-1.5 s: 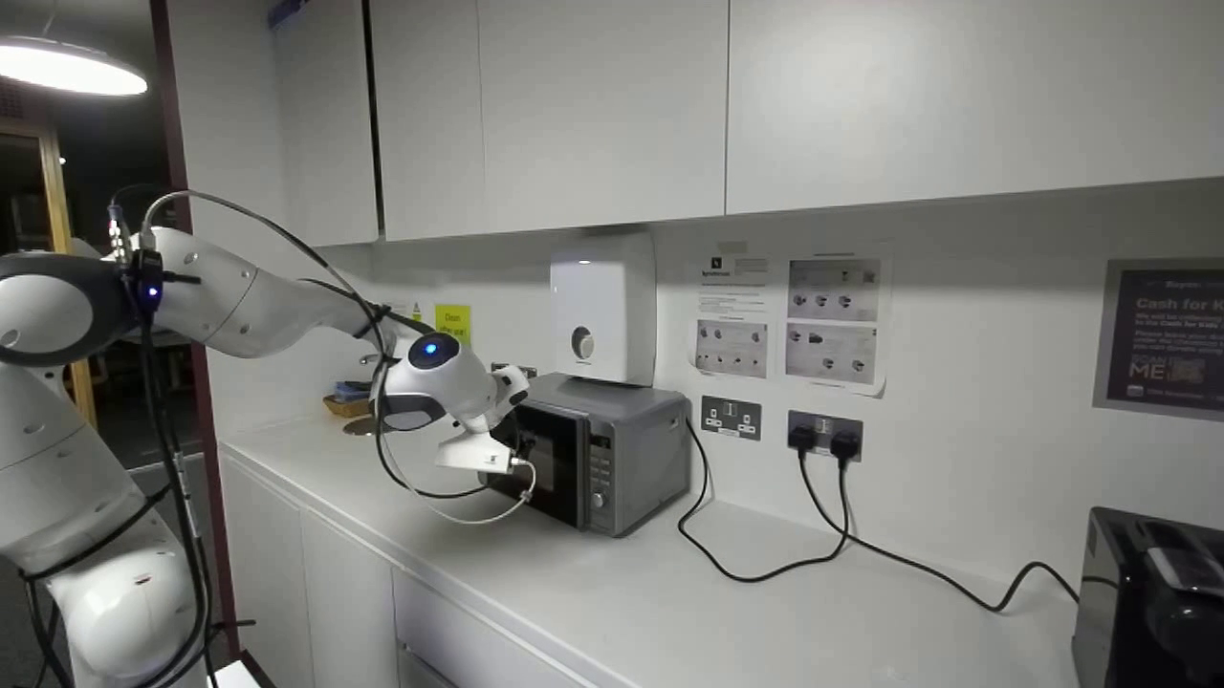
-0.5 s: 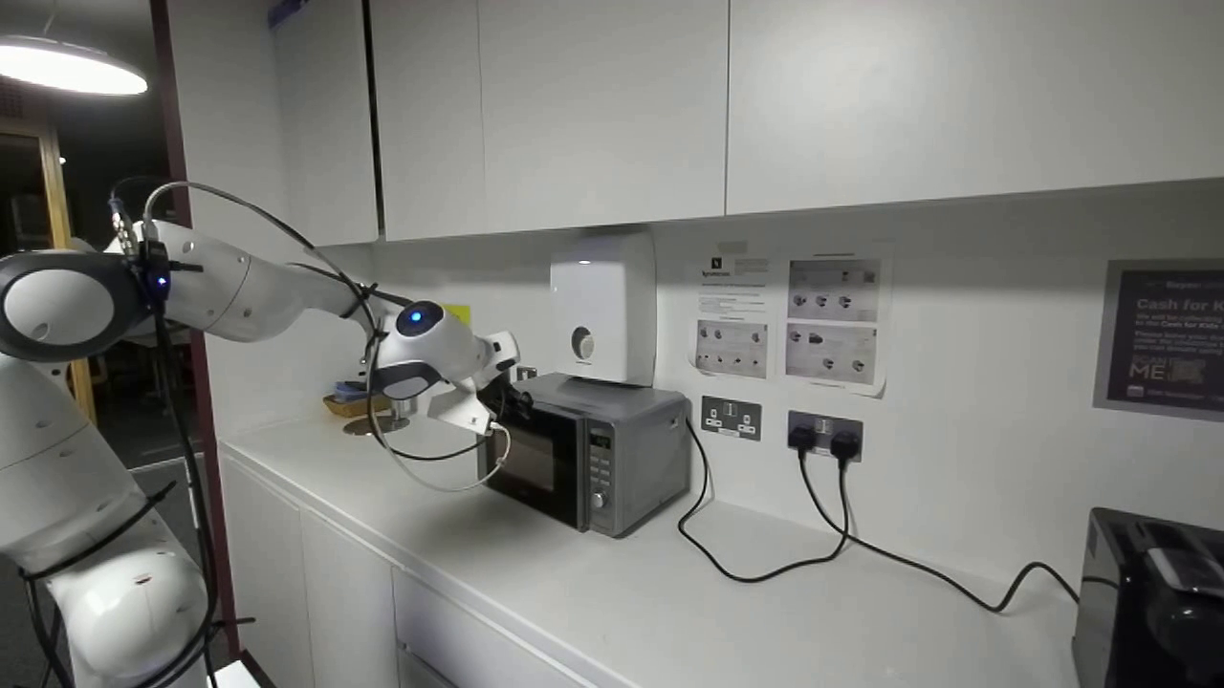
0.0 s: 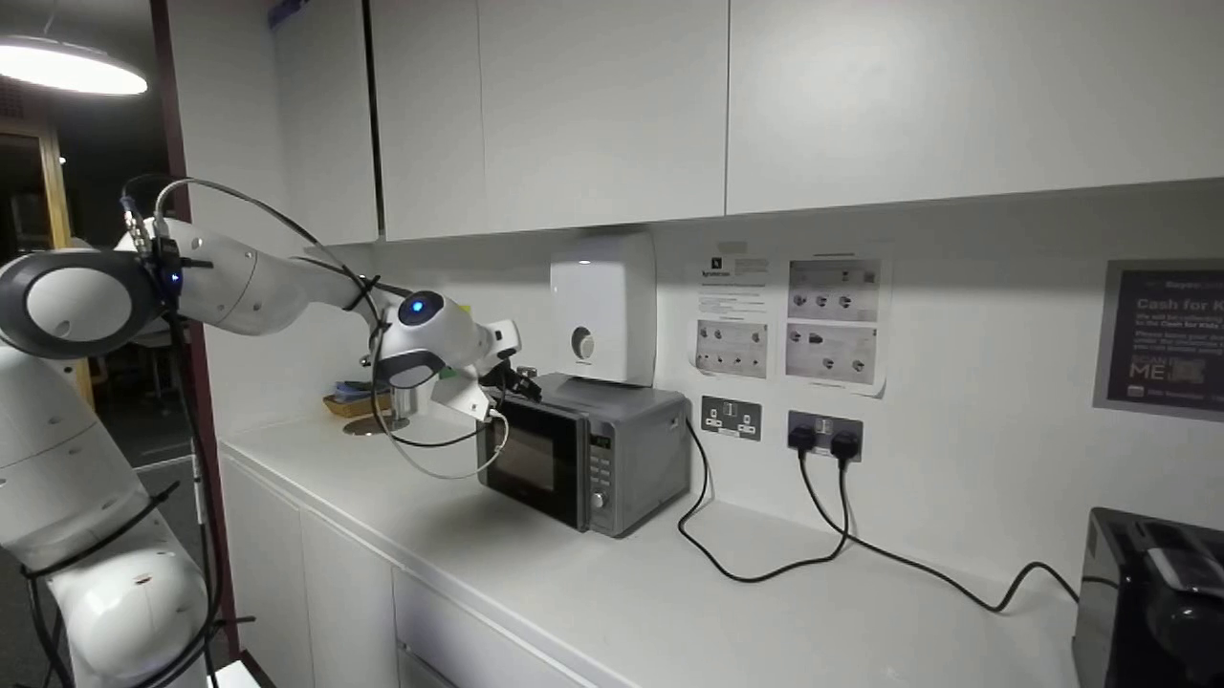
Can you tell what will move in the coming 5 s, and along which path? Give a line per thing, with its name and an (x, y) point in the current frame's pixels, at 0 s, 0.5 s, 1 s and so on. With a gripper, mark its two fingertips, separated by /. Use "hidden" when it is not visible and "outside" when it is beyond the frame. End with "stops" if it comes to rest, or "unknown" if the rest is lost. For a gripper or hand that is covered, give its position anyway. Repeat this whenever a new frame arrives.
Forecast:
gripper: (538, 400)/(507, 389) (545, 392)/(514, 380) (555, 390)/(525, 380) (564, 393)/(534, 385) (568, 399)/(537, 392) (572, 404)/(541, 398) (573, 405)/(543, 399) (573, 409)/(543, 403) (574, 411)/(544, 405) (571, 413)/(540, 409) (563, 425)/(529, 423)

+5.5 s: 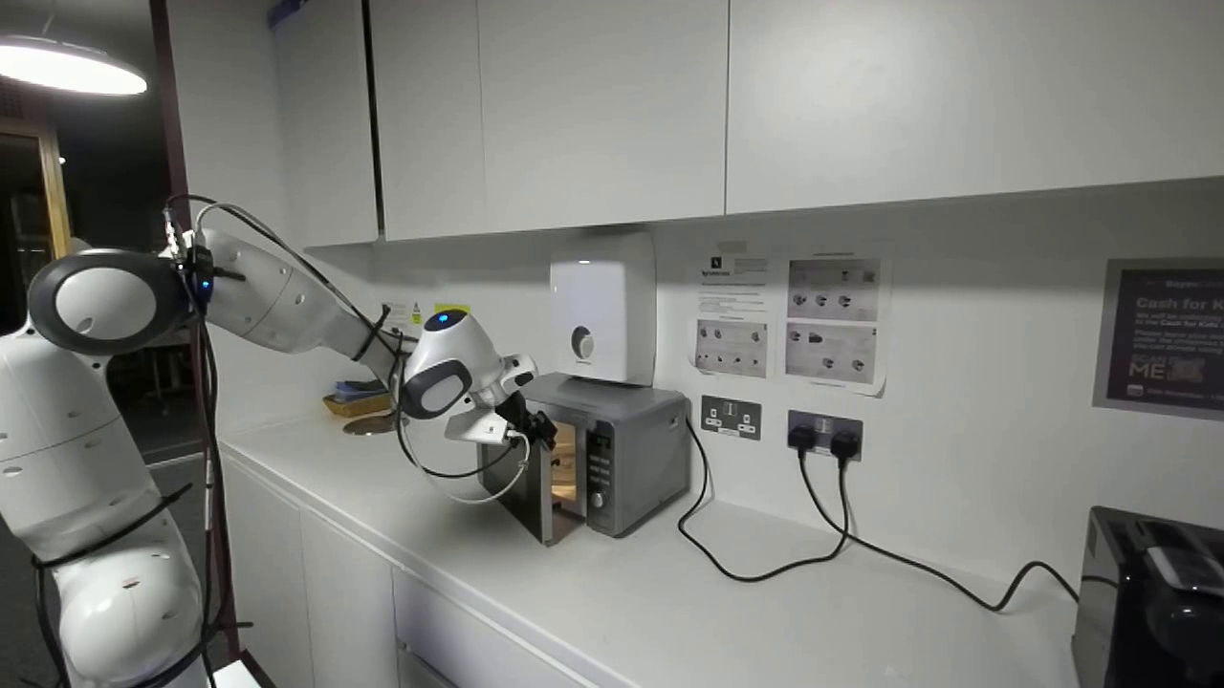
grey microwave door: (514, 466) (509, 468) (504, 470) (498, 472) (492, 472) (483, 474) (476, 474) (471, 474) (460, 473) (445, 472) (438, 472)
gripper: (552, 448)/(518, 445) (544, 450)/(510, 447) (532, 454)/(496, 451) (519, 460)/(481, 458) (506, 467)/(468, 466) (489, 475)/(449, 476) (476, 475)/(435, 477) (466, 475)/(424, 477) (451, 475)/(407, 477) (410, 480)/(362, 479) (383, 487)/(333, 480)

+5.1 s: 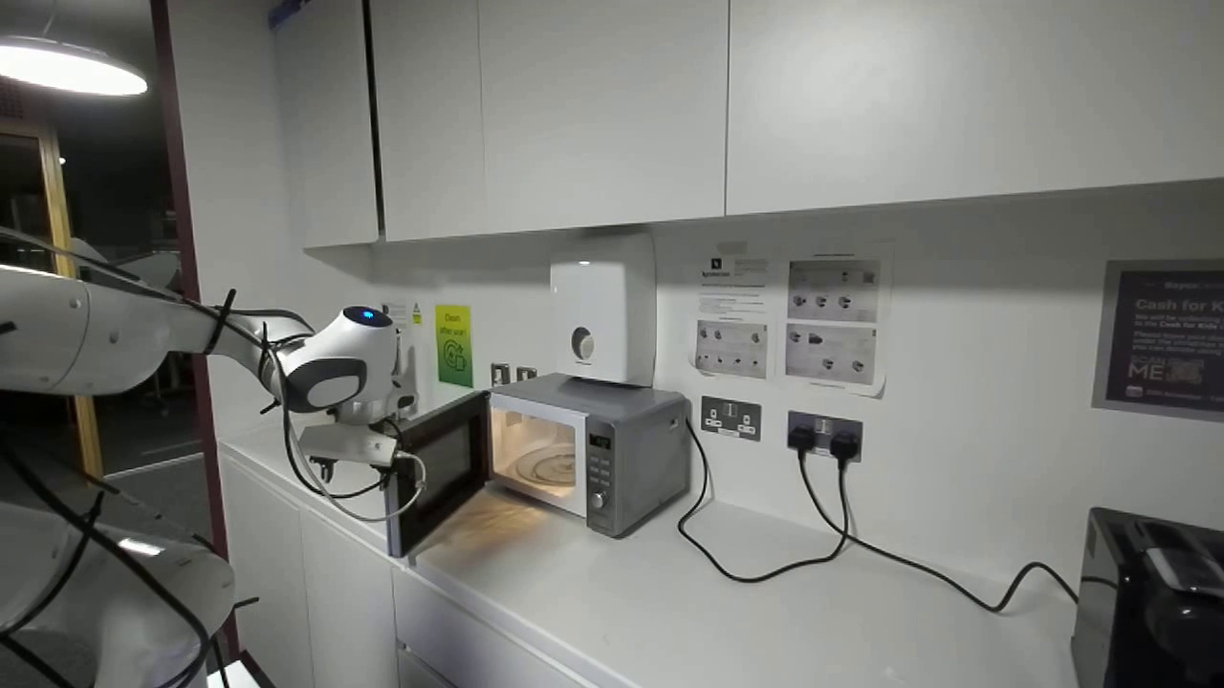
gripper: (383, 486)/(333, 480) (391, 477)/(341, 471) (426, 452)/(379, 446) (428, 452)/(381, 446) (418, 451)/(369, 447) (416, 447)/(367, 446) (416, 449)/(367, 449) (411, 453)/(362, 454) (400, 457)/(352, 457) (388, 460)/(341, 460) (379, 461)/(331, 461)

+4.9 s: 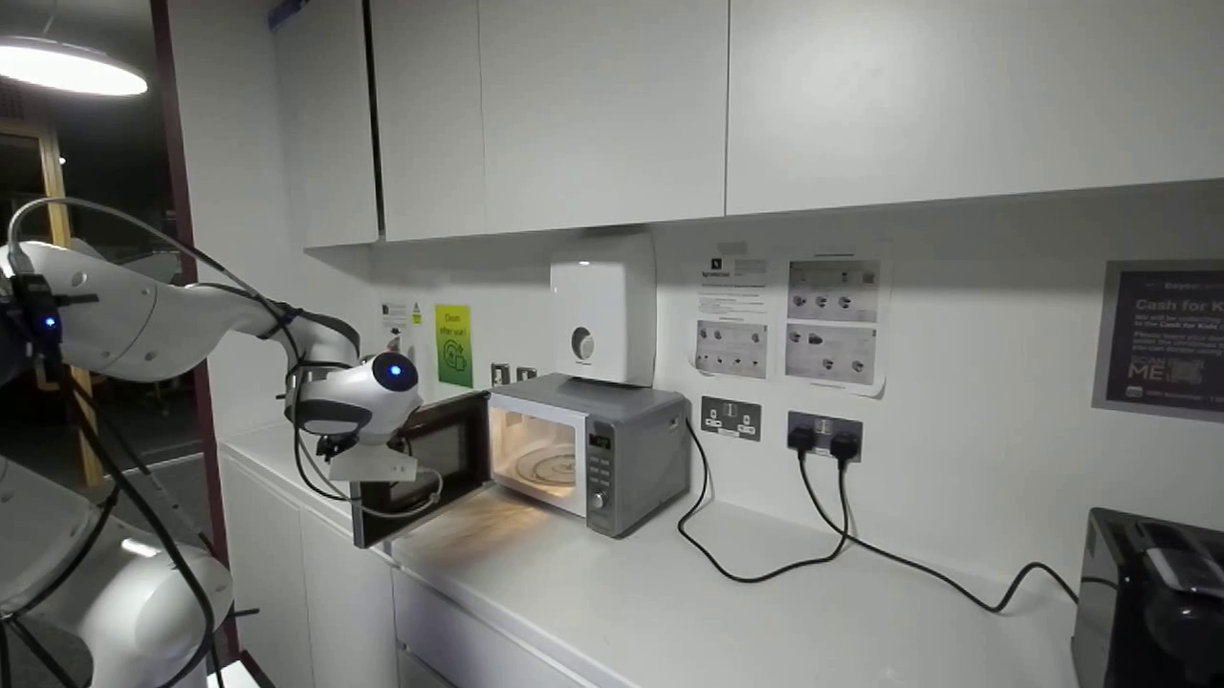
grey microwave door: (421, 468) (419, 468) (420, 468) (423, 468) (434, 471) (453, 473) (465, 474) stops
gripper: (380, 461)/(333, 461) (375, 460)/(327, 460) (379, 460)/(332, 459) (401, 454)/(353, 455) (416, 449)/(369, 455) (445, 435)/(399, 443) (455, 425)/(408, 433) (454, 415)/(407, 423) (455, 408)/(408, 417) (453, 417)/(411, 420) (445, 414)/(407, 412)

